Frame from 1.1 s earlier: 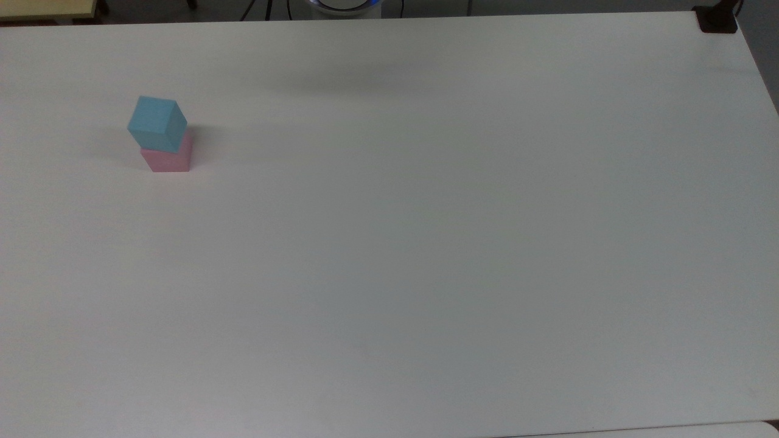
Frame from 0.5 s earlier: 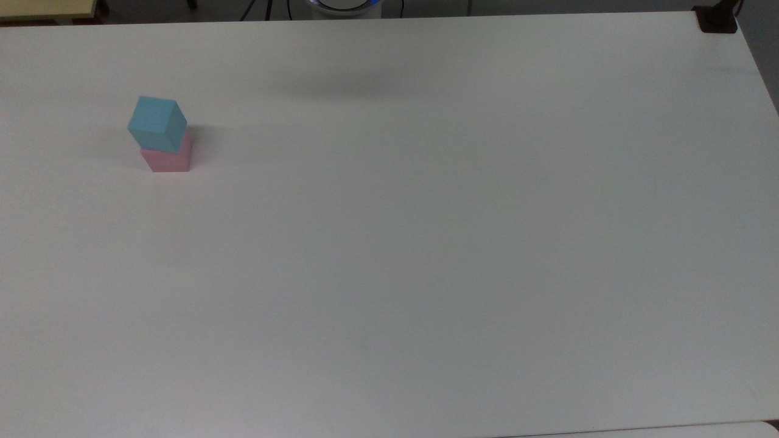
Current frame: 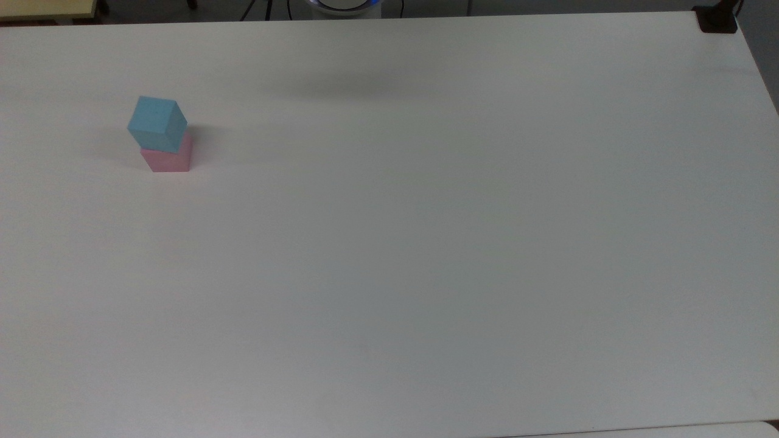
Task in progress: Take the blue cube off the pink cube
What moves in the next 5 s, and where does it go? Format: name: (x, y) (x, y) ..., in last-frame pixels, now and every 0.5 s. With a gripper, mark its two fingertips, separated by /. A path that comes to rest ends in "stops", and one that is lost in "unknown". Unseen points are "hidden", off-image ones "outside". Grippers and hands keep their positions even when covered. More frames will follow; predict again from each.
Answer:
blue cube: (157, 124) (157, 124) (157, 124) (157, 124) (157, 124) (159, 122) (189, 101) (306, 90) (418, 128) (455, 160) (457, 180)
black robot gripper: outside (173, 6)/(249, 9) (121, 25)/(195, 23) (112, 77)/(180, 79) (122, 110)/(184, 117) (130, 118)/(183, 126) (164, 95)/(207, 104) (282, 82)/(326, 94) (398, 121)/(439, 132) (435, 157)/(477, 164) (433, 182)/(481, 185)

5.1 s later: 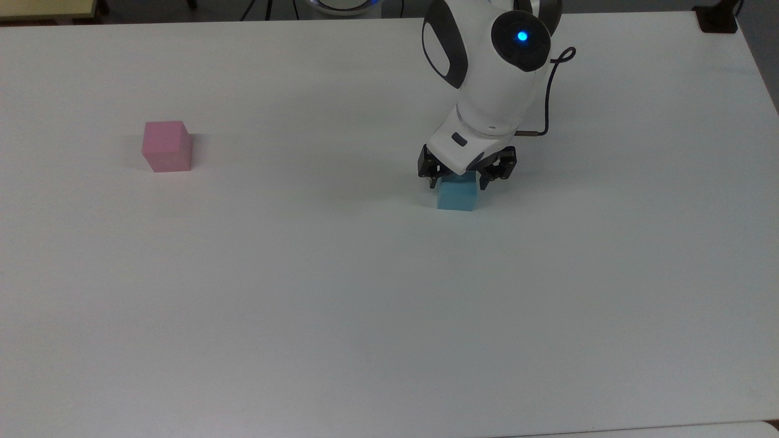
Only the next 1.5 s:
black robot gripper: (432, 187)/(482, 190) (404, 142)/(463, 150) (330, 58)/(398, 73) outside

